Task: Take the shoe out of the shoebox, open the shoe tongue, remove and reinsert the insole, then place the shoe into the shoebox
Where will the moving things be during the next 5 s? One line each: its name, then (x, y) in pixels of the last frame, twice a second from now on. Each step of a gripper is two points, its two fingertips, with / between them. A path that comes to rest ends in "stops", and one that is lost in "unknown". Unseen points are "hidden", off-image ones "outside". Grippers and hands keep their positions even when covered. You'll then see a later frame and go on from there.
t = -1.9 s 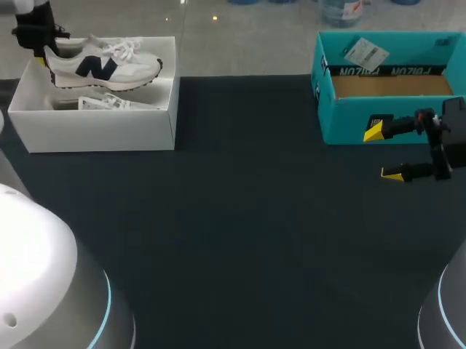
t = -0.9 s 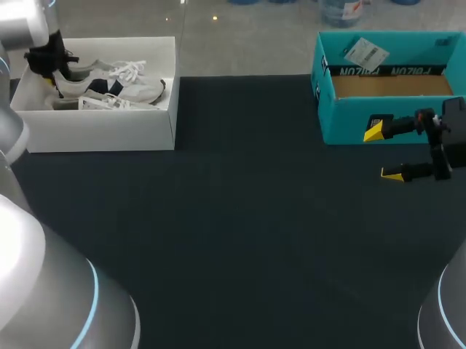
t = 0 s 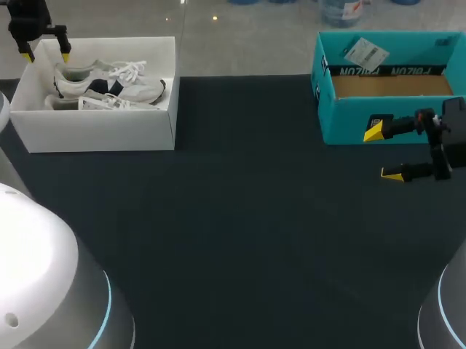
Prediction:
white sneaker with black N: (102, 116) (102, 116) (102, 116) (102, 116) (102, 116) (102, 116) (102, 116) (102, 115) (102, 113) (99, 106) (92, 89)
robot's left gripper: (66, 62)/(35, 62) (61, 54)/(29, 54) (55, 59)/(22, 59) (52, 73)/(18, 72) (45, 90)/(30, 89) (57, 103)/(32, 100) (62, 107)/(38, 105) (64, 111)/(42, 110) (61, 113)/(48, 112) (57, 113)/(52, 112) (46, 103)/(42, 102)

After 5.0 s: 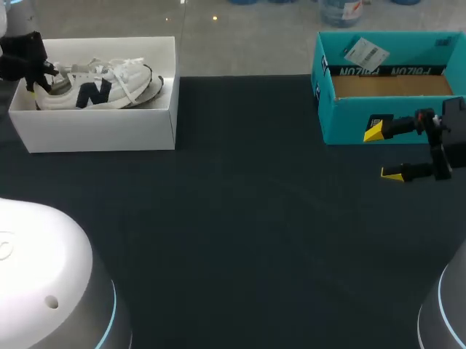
white sneaker with black N: (92, 89) (82, 72) (78, 61) (78, 58) (78, 58) (81, 60) (94, 69) (96, 86) (118, 110) (152, 142) (189, 161)
robot's left gripper: (46, 103)/(42, 102) (34, 80)/(31, 80) (26, 68)/(23, 67) (26, 64)/(22, 64) (26, 64)/(22, 63) (27, 64)/(24, 63) (38, 75)/(34, 74) (37, 94)/(33, 92) (57, 119)/(53, 118) (89, 152)/(85, 150) (124, 170)/(119, 168)

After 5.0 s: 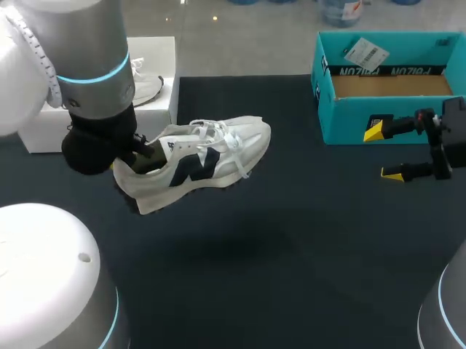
white sneaker with black N: (189, 161) (201, 169) (214, 193) (223, 218) (224, 222) stops
robot's left gripper: (124, 170)/(119, 168) (136, 174)/(132, 172) (153, 200)/(149, 199) (166, 225)/(163, 223) (178, 230)/(162, 223) (183, 206)/(144, 203) (167, 198)/(127, 202) (163, 185)/(123, 196) (139, 169)/(103, 192) (115, 169)/(91, 200) (110, 169)/(95, 203)

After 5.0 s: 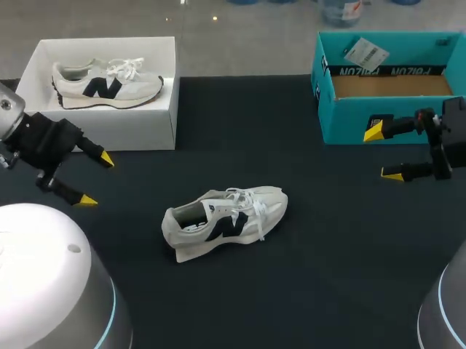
robot's left gripper: (110, 169)/(95, 203) (99, 182)/(85, 213) (99, 191)/(85, 221) (100, 194)/(87, 223) (99, 194)/(87, 224) (99, 194)/(87, 224) (99, 194)/(87, 224) (102, 204)/(97, 233) (118, 224)/(121, 255) (135, 229)/(147, 258) (154, 229)/(166, 258)

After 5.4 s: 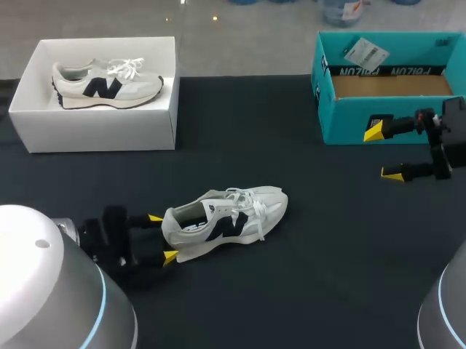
robot's left gripper: (163, 227)/(175, 254) (173, 226)/(185, 252) (182, 225)/(192, 251) (182, 224)/(191, 249) (184, 224)/(187, 252) (183, 220)/(181, 248) (187, 221)/(184, 248) stops
robot's right gripper: (365, 140)/(381, 171) (365, 140)/(381, 171) (365, 140)/(381, 171) (365, 140)/(381, 171) (365, 140)/(381, 171) (365, 140)/(381, 171) (365, 140)/(381, 171) (365, 140)/(381, 171) (353, 141)/(372, 172) (298, 146)/(328, 173) (263, 160)/(299, 183)

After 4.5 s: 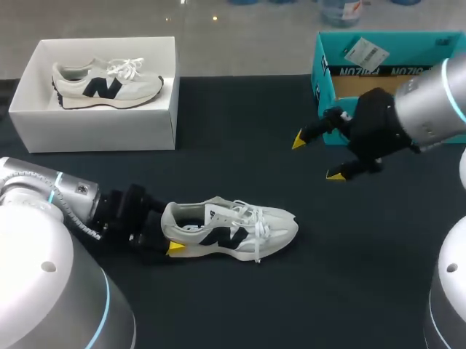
robot's right gripper: (298, 146)/(328, 173) (263, 160)/(299, 183) (257, 167)/(294, 188) (228, 176)/(267, 192) (201, 191)/(241, 201) (195, 210)/(234, 214) (203, 213)/(242, 213) (202, 220)/(240, 217) (217, 216)/(230, 214) (224, 211)/(225, 211) (245, 209)/(246, 209)

